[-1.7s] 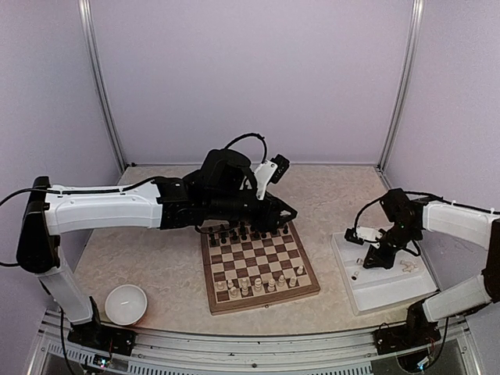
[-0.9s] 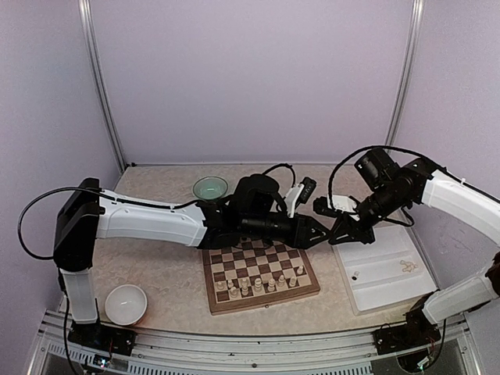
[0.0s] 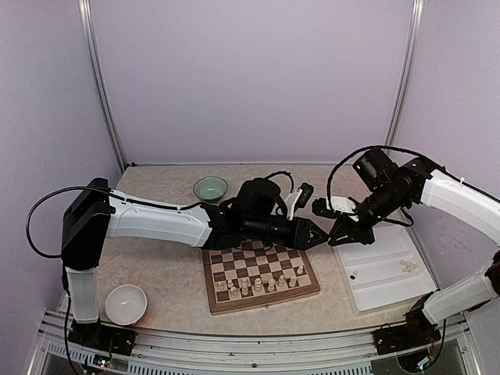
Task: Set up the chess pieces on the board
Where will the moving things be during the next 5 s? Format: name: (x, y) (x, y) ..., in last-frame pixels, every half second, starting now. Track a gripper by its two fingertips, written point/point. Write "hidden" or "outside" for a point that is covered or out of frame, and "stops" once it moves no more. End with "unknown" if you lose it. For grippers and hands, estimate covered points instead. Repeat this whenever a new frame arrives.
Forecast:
white chess rook: hidden (330, 236) (332, 198) (338, 179) (343, 177) (343, 177) (344, 178) (336, 184) (318, 219) (312, 269) hidden
robot's left gripper: (319, 237)/(327, 238) (324, 237)/(327, 238) (324, 196)/(327, 196) (331, 180)/(334, 180) (334, 178)/(337, 179) (333, 178)/(336, 179) (336, 181)/(339, 181) (334, 184)/(342, 186) (253, 166)/(268, 169) (191, 176)/(207, 174) (185, 184)/(201, 183)
robot's right gripper: (330, 243)/(330, 240) (330, 241)/(330, 230) (342, 171)/(343, 166) (343, 176)/(339, 176) (347, 176)/(341, 177) (353, 179)/(344, 179) (349, 179)/(344, 179) (346, 168)/(345, 168) (318, 229)/(318, 225) (311, 274)/(310, 270) (307, 282)/(307, 278)

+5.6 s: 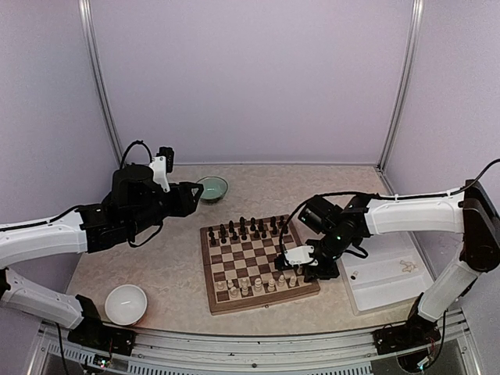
white chess pawn: (355, 276) (355, 276) (355, 276) (355, 276) (352, 275) (350, 273) (345, 255) (340, 235) (334, 234) (330, 235) hidden
robot's left gripper: (185, 188)/(201, 187) (191, 186)/(208, 186) (184, 188)/(210, 184) (224, 179)/(250, 182) (233, 181)/(259, 186) (244, 189)/(270, 196) (268, 205)/(289, 213) (312, 213)/(325, 214) (322, 228)/(332, 228) (326, 230)/(333, 230) (327, 232)/(330, 232)
robot's right gripper: (305, 282)/(304, 275) (310, 266)/(308, 254) (356, 259)/(357, 249) (360, 281)/(361, 271) (356, 279)/(356, 267) (351, 273)/(351, 270) (358, 257)/(358, 254) (343, 239)/(343, 237) (335, 238)/(335, 235) (331, 238)/(330, 235) (330, 238)/(330, 235)

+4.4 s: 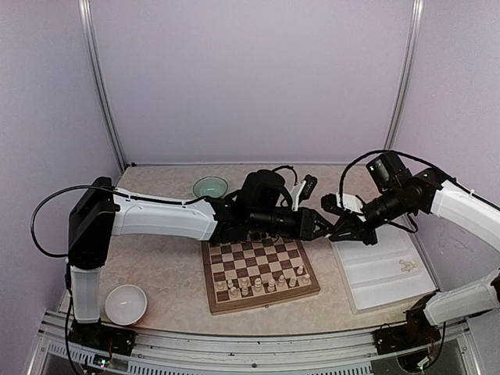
white chess pawn: (330, 235) hidden hidden (324, 230) (327, 189) (335, 177) (333, 183) (317, 189) (300, 195) (286, 242) (286, 260)
robot's left gripper: (326, 230)/(333, 230) (327, 233)/(330, 232) (323, 232)/(326, 232) (319, 231)/(321, 231) (321, 188)/(323, 188) (330, 180)/(332, 180) (333, 183)/(335, 182) (331, 182)/(336, 181) (259, 161)/(275, 165) (171, 161)/(190, 164) (171, 168)/(190, 173)
robot's right gripper: (330, 238)/(330, 236) (330, 238)/(330, 236) (327, 234)/(327, 232) (336, 216)/(338, 203) (343, 180)/(340, 178) (344, 179)/(339, 178) (340, 180)/(337, 180) (338, 180)/(337, 179) (308, 186)/(308, 184) (284, 245)/(284, 243) (286, 259)/(286, 257)

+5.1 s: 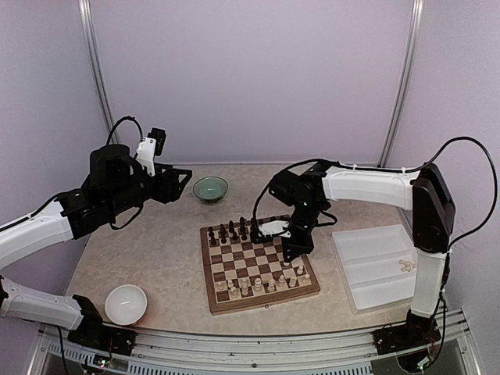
white chess pawn: (287, 262) (287, 270) stops
white chess rook: (405, 263) (405, 263) (405, 263) (405, 263) (405, 263) (405, 263) (405, 263) (405, 263) (405, 263) (403, 261) (399, 253)
white chess pawn: (406, 270) (406, 270) (406, 270) (406, 270) (406, 270) (406, 270) (406, 270) (406, 270) (406, 270) (405, 267) (401, 261)
robot's left gripper: (171, 168)/(190, 173) (171, 168)/(190, 173) (171, 169)/(190, 174) (172, 170)/(191, 175) (173, 171)/(192, 176) (175, 172)/(194, 177) (216, 170)/(233, 176) (252, 197)/(267, 207) (257, 198)/(271, 208) stops
robot's right gripper: (286, 261)/(286, 259) (287, 268)/(286, 266) (288, 269)/(288, 267) (289, 271)/(289, 269) (288, 274)/(287, 269) (288, 269)/(286, 260) (354, 226)/(356, 218) (402, 264)/(405, 259) (409, 261)/(411, 257) (407, 264)/(409, 259) (407, 267)/(409, 264)

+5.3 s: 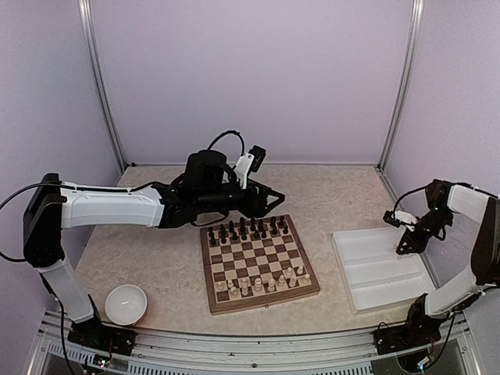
white chess rook: (397, 248) hidden hidden hidden (359, 252) (357, 252) (356, 245) (316, 231) (263, 261) (221, 293) (221, 294)
white chess pawn: (398, 256) (381, 259) (363, 262) (357, 263) (358, 266) (353, 270) stops
robot's left gripper: (270, 192)/(283, 199) (321, 225)/(333, 229) (343, 245)/(353, 248) (352, 249)/(357, 250) (355, 251)/(357, 252) (353, 252)/(355, 253) (350, 243)/(352, 243) (314, 224)/(317, 225) (225, 283)/(228, 285) (220, 288)/(223, 290) (220, 291)/(225, 293)
robot's right gripper: (398, 252)/(399, 249) (369, 248)/(369, 245) (358, 255)/(359, 252) (357, 255)/(357, 251) (357, 262)/(359, 254) (358, 260)/(359, 257) (364, 260)/(365, 257) (366, 258)/(367, 255) stops

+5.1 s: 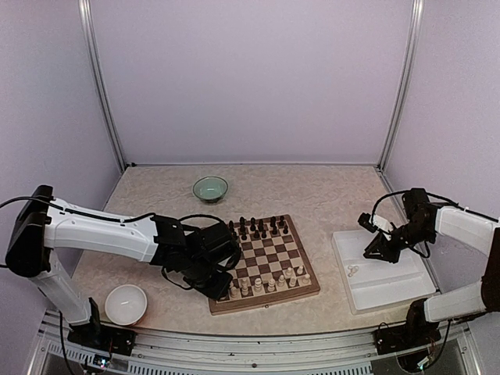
white chess pawn: hidden hidden (359, 184) (356, 170) hidden hidden hidden hidden hidden (279, 187) (232, 245)
robot's left gripper: (219, 291)/(226, 294) (224, 272)/(238, 279) (285, 183)/(302, 190) (333, 175)/(350, 186) (343, 177)/(359, 188) (347, 170)/(361, 178) (347, 174)/(359, 181) (352, 178)/(355, 179) (330, 187)/(333, 189) (270, 203)/(273, 204) (218, 254)/(220, 254)
robot's right gripper: (366, 255)/(367, 251) (366, 254)/(367, 251) (358, 185)/(358, 184) (354, 163)/(353, 165) (353, 167)/(352, 169) (353, 168)/(351, 170) (353, 169)/(352, 171) (353, 167)/(351, 172) (365, 156)/(362, 160) (364, 174)/(364, 172) (365, 180)/(364, 178)

